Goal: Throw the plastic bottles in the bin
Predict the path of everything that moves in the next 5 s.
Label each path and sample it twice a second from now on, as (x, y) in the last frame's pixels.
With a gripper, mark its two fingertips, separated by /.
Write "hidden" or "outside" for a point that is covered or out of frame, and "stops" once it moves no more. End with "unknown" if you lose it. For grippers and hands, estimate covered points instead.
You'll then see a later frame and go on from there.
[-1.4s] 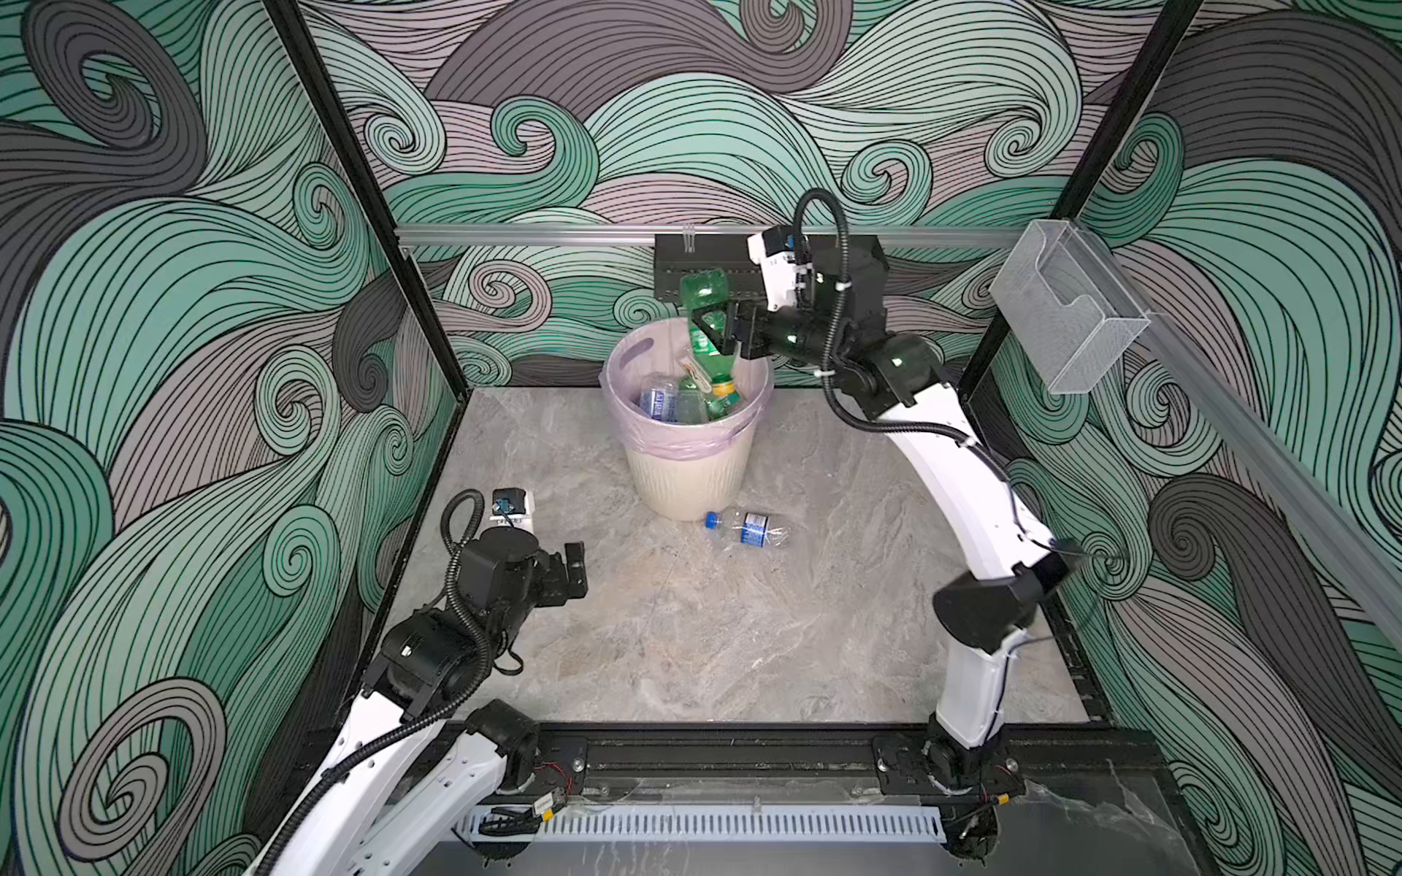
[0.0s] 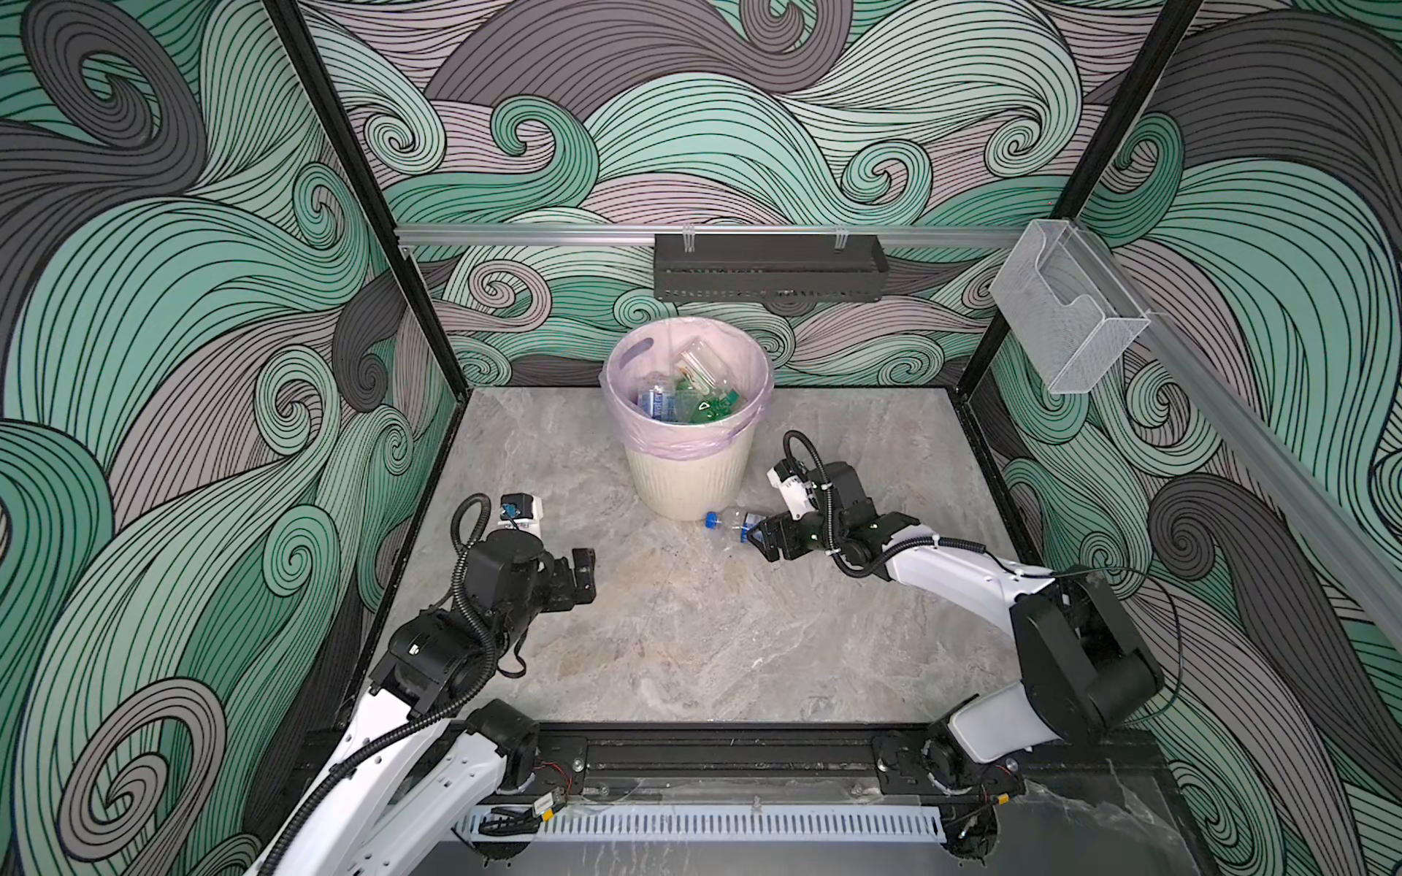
clear bottle with blue cap: (749, 528) (747, 531) (745, 533) (751, 534) (765, 531) (773, 505) (717, 449) (662, 392) (672, 405) stops
left gripper: (583, 550)/(585, 596) (582, 552)/(584, 598) (581, 555)/(583, 601) (580, 556)/(582, 602) (578, 556)/(581, 602) (580, 551)/(582, 596) (588, 525)/(590, 568) (596, 499)/(598, 539) (549, 504)/(558, 536) stops
right gripper: (756, 547)/(767, 519) (749, 552)/(765, 527) (743, 557)/(763, 535) (749, 558)/(771, 540) (764, 556)/(787, 539) (778, 538)/(802, 521) (767, 493)/(768, 464) (756, 447)/(734, 407) (855, 510)/(851, 470) (881, 551)/(887, 518) (872, 537)/(876, 506)

